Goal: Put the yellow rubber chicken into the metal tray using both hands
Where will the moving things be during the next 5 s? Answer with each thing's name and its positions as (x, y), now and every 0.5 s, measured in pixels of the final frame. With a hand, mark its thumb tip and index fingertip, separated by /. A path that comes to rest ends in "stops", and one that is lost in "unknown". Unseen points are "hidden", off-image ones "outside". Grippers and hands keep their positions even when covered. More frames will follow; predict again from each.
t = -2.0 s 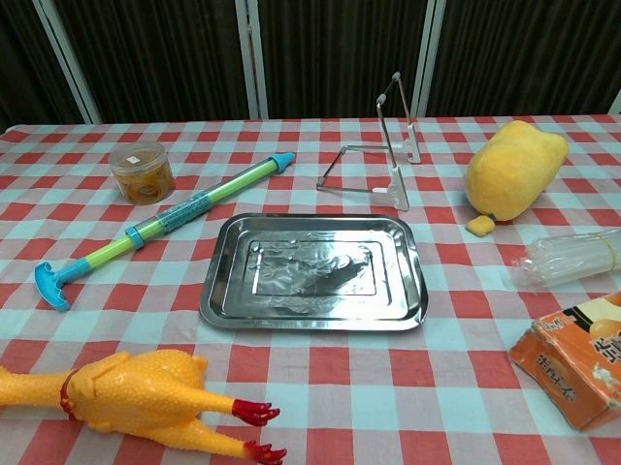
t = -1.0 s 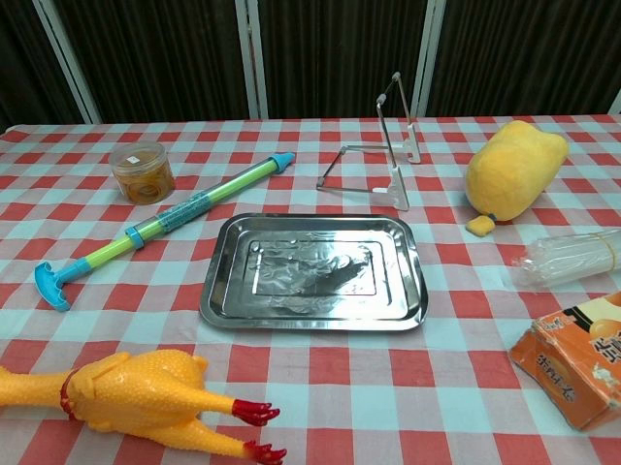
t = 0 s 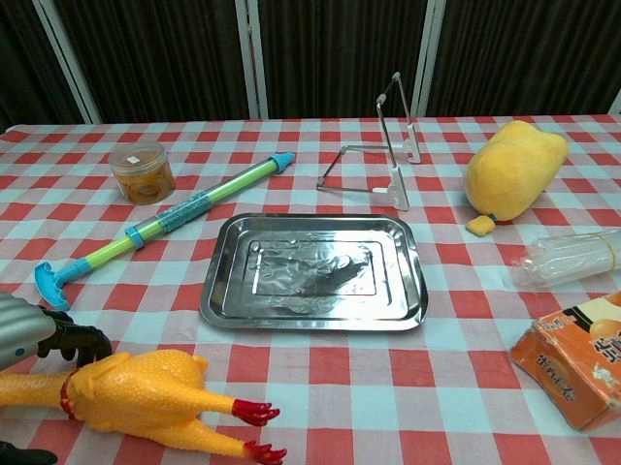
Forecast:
yellow rubber chicken: (116, 395) (116, 395) (132, 388) (143, 328) (150, 156) (244, 114) (353, 116) (414, 120) (436, 140) (435, 147) (435, 153)
left robot hand: (55, 458)/(105, 362) (67, 429)/(99, 363) (86, 410)/(107, 357) (93, 339)/(114, 290) (97, 169)/(108, 112) (192, 120)/(205, 63) (303, 115)/(317, 64) (361, 118)/(376, 65) (389, 137)/(405, 80) (388, 145)/(405, 88) (388, 151)/(405, 95)
right robot hand: outside outside outside outside outside (578, 171)/(508, 60) (503, 185)/(445, 80) (461, 185)/(420, 82) (451, 186)/(416, 95) (449, 189)/(440, 107) (448, 194)/(450, 121)

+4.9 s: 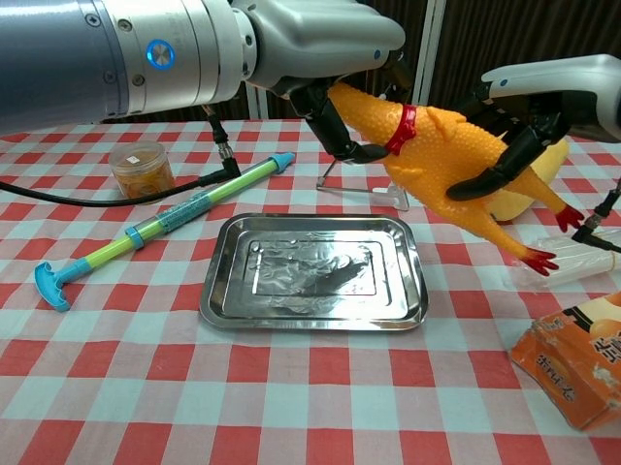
yellow rubber chicken: (435, 153) (438, 154) (438, 147) (447, 153) (454, 157) (454, 156) (451, 156) (438, 160) (395, 176) (316, 200) (310, 247)
left robot hand: (387, 151)/(405, 95) (390, 152)/(407, 96) (376, 139)/(394, 90) (388, 145)/(404, 99) (395, 150)/(410, 104) (394, 152)/(409, 104) (390, 152)/(405, 104) (376, 154)/(389, 108) (335, 175)/(341, 133) (265, 211)/(264, 178) (259, 256)/(266, 213)
right robot hand: (447, 194)/(449, 121) (451, 193)/(454, 122) (495, 222)/(473, 125) (499, 218)/(466, 120) (492, 203)/(462, 118) (476, 184)/(460, 119) (482, 188)/(460, 118) (526, 214)/(464, 107) (586, 178)/(515, 76) (619, 141)/(568, 42) (619, 145)/(575, 48)

